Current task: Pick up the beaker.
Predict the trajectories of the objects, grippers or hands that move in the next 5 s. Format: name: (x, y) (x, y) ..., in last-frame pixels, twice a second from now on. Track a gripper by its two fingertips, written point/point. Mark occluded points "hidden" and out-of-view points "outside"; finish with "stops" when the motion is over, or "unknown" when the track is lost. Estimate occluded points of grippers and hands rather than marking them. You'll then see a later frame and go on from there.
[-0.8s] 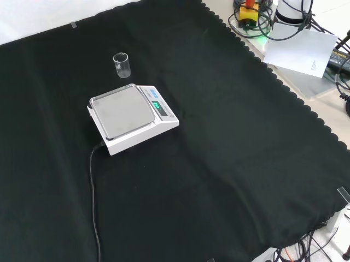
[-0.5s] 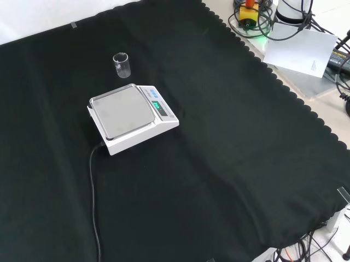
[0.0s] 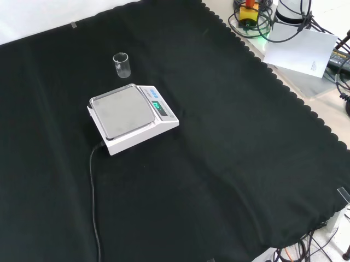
robot gripper: outside outside outside (120, 21)/(152, 24) (113, 27)/(144, 30) (109, 46)/(138, 46) (108, 55)/(138, 54) (107, 60)/(141, 59) (106, 65)/(143, 63) (109, 65)/(141, 64) (113, 65)/(137, 64)

